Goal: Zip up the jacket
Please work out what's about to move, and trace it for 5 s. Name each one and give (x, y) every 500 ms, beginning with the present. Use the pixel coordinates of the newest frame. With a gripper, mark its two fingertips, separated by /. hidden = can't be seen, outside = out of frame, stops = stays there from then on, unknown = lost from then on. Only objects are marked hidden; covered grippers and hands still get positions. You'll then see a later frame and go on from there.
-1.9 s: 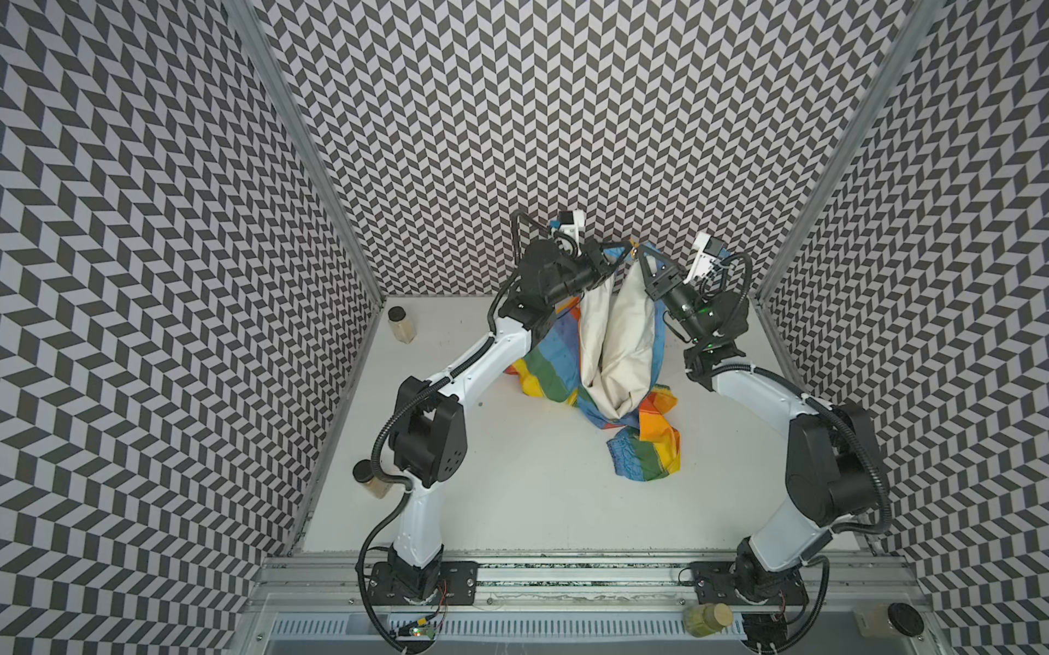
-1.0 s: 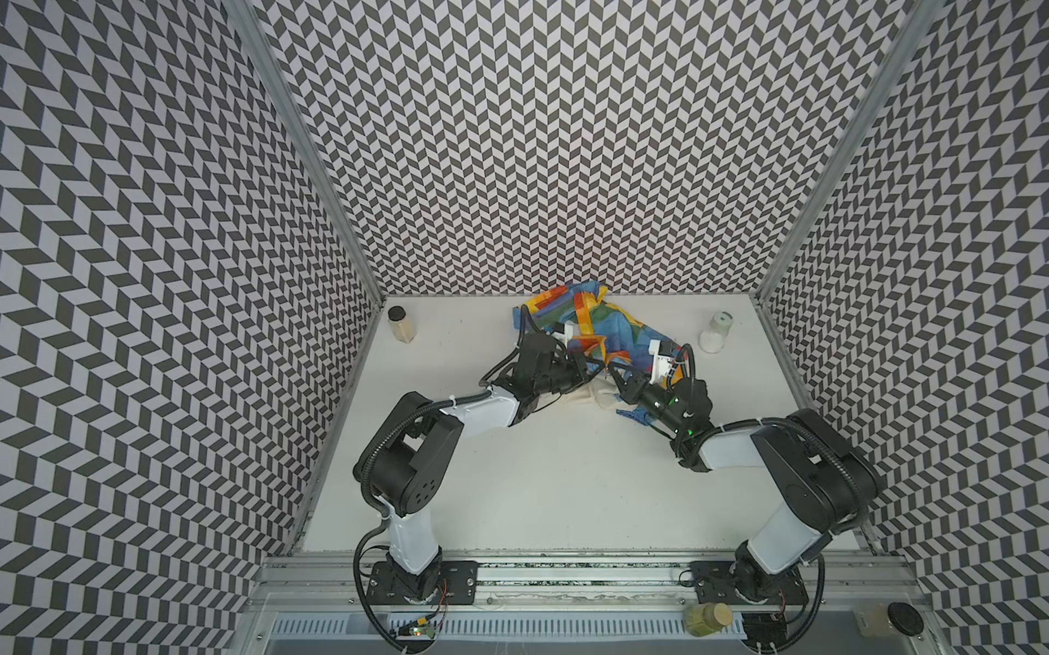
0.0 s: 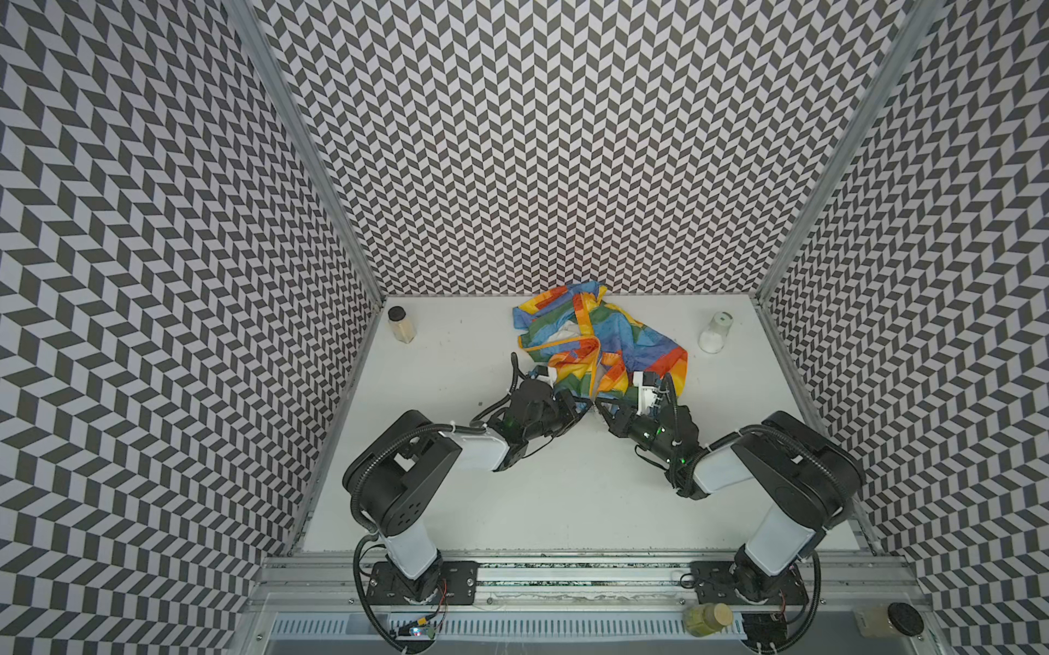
robot's left gripper: (594, 406)/(595, 405) (593, 383)/(593, 383) (615, 415)/(623, 407) (593, 420)/(603, 407) (585, 393)/(584, 375) (585, 378)/(580, 360) (594, 374)/(589, 358) (587, 370)/(584, 359) stops
robot's right gripper: (594, 399)/(594, 399) (594, 376)/(594, 376) (592, 357)/(592, 357) stops

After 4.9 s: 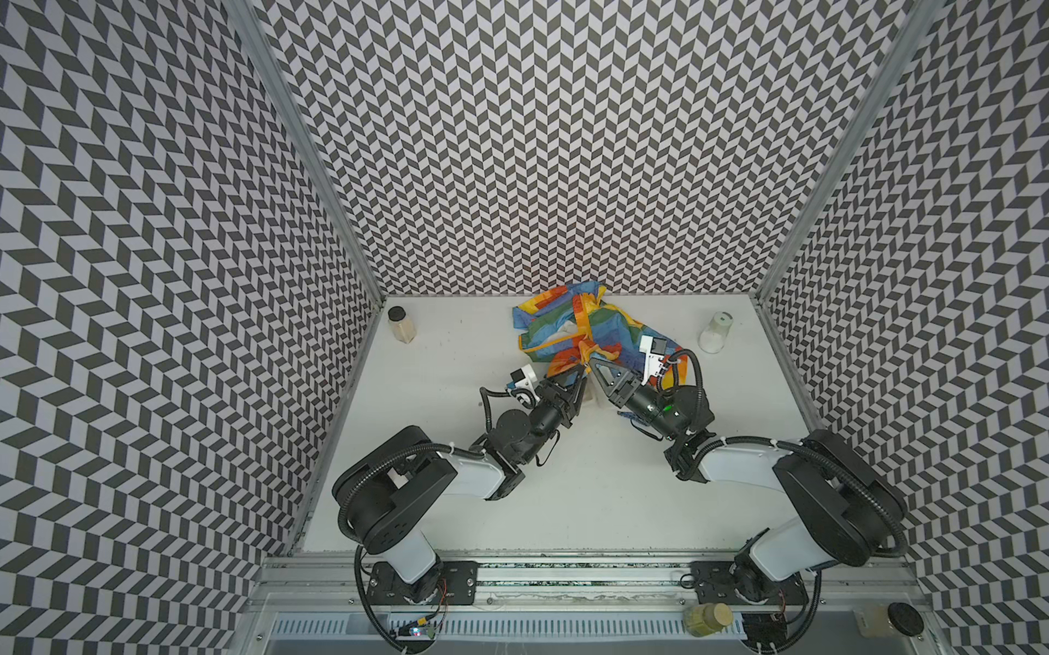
rainbow-striped hooded jacket: (597, 342) (597, 342) (597, 342) (597, 342) (597, 343) (597, 345) (597, 352) (588, 370) stops
robot's left gripper: (586, 377)/(583, 367) (589, 369)/(586, 360) (585, 366)/(583, 358) (582, 362)/(580, 356) (582, 360)/(581, 359) (570, 360)/(570, 359) (577, 387)/(578, 387) (565, 451)/(566, 451) (562, 455)/(563, 455) stops
robot's right gripper: (591, 359)/(591, 359) (591, 359)/(591, 359) (592, 359)/(592, 359) (593, 359)/(593, 359) (593, 359)/(593, 359) (594, 378)/(597, 378) (617, 410)/(628, 405) (592, 446)/(600, 444) (570, 451)/(578, 450) (565, 448)/(571, 448) (561, 442)/(569, 442)

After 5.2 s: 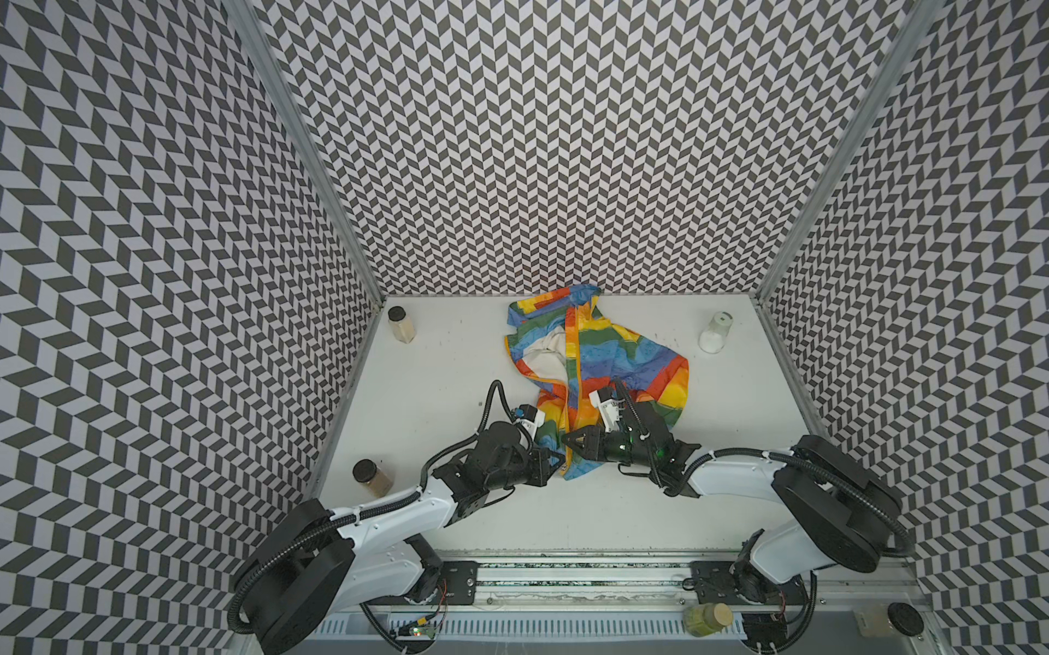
robot's left gripper: (564, 460)/(565, 460) (564, 459)/(567, 459) (563, 458)/(565, 458) (561, 456)/(563, 456) (564, 431)/(565, 432) (572, 425)/(572, 425) (572, 418)/(573, 418) (576, 419)/(577, 418) stops
robot's right gripper: (559, 437)/(564, 438) (561, 437)/(561, 437) (561, 436)/(561, 436) (561, 434)/(561, 434) (571, 427)/(578, 426) (587, 432)/(594, 430) (581, 438)/(587, 435) (574, 438)/(581, 435) (575, 440)/(582, 436) (576, 436)/(581, 432) (582, 431)/(584, 430)

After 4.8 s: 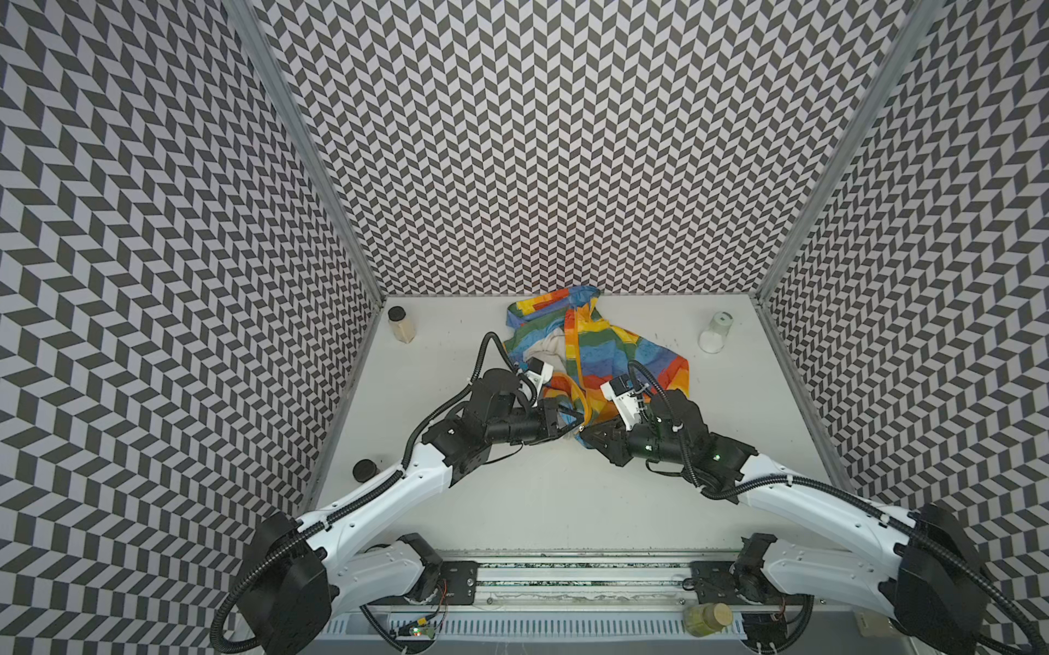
robot's left gripper: (584, 420)/(584, 419) (583, 420)/(584, 419) (586, 415)/(586, 415) (586, 398)/(586, 398) stops
robot's right gripper: (579, 433)/(582, 431) (585, 433)/(590, 430) (596, 434)/(605, 423) (591, 436)/(604, 416) (597, 421)/(614, 400) (592, 419)/(608, 398) (583, 428)/(596, 407) (581, 416)/(591, 401) (577, 419)/(585, 406) (579, 413)/(584, 406) (585, 409)/(586, 409)

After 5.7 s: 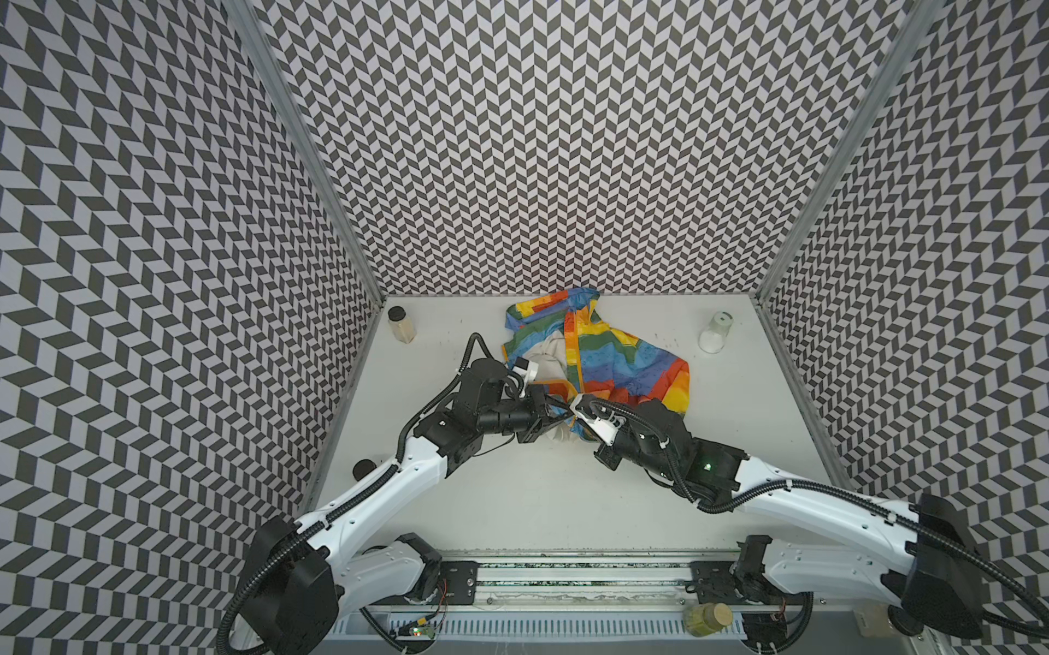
robot's left gripper: (576, 413)/(576, 413) (567, 425)/(567, 424) (564, 433)/(571, 426) (565, 438)/(574, 431) (567, 439)/(567, 438) (560, 441)/(561, 441) (582, 330)/(583, 329) (614, 260)/(615, 260) (550, 390)/(551, 390) (529, 417)/(530, 417) (524, 425)/(525, 425)
robot's right gripper: (578, 416)/(578, 416) (575, 418)/(575, 418) (573, 424)/(573, 424) (569, 424)/(569, 424) (572, 425)/(572, 425) (570, 418)/(570, 418) (593, 334)/(593, 334) (628, 264)/(628, 264) (564, 396)/(564, 396) (545, 408)/(545, 408) (552, 403)/(552, 403)

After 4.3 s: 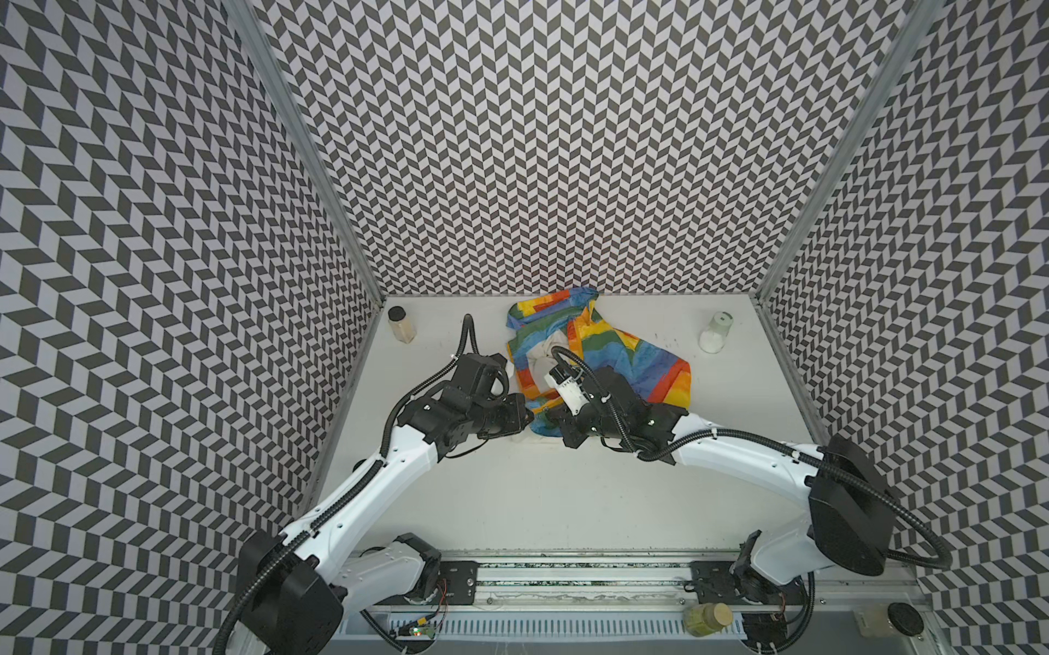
rainbow-striped hooded jacket: (587, 365) (587, 365) (587, 367) (590, 371) (592, 375) (594, 378) (596, 382) (595, 389) stops
robot's left gripper: (531, 417)/(533, 417) (526, 422)/(527, 421) (524, 426)/(524, 426) (522, 426)/(523, 426) (520, 428)/(520, 428) (513, 429)/(514, 429) (506, 431)/(507, 430) (494, 437)/(494, 437) (492, 439)/(493, 438) stops
robot's right gripper: (547, 411)/(547, 411) (550, 406)/(550, 406) (553, 398)/(553, 398) (563, 387)/(563, 387) (576, 375)/(576, 375) (589, 363)/(589, 363) (605, 354)/(605, 354) (640, 333)/(640, 333) (625, 335)/(625, 335) (594, 361)/(602, 363) (587, 364)/(594, 367)

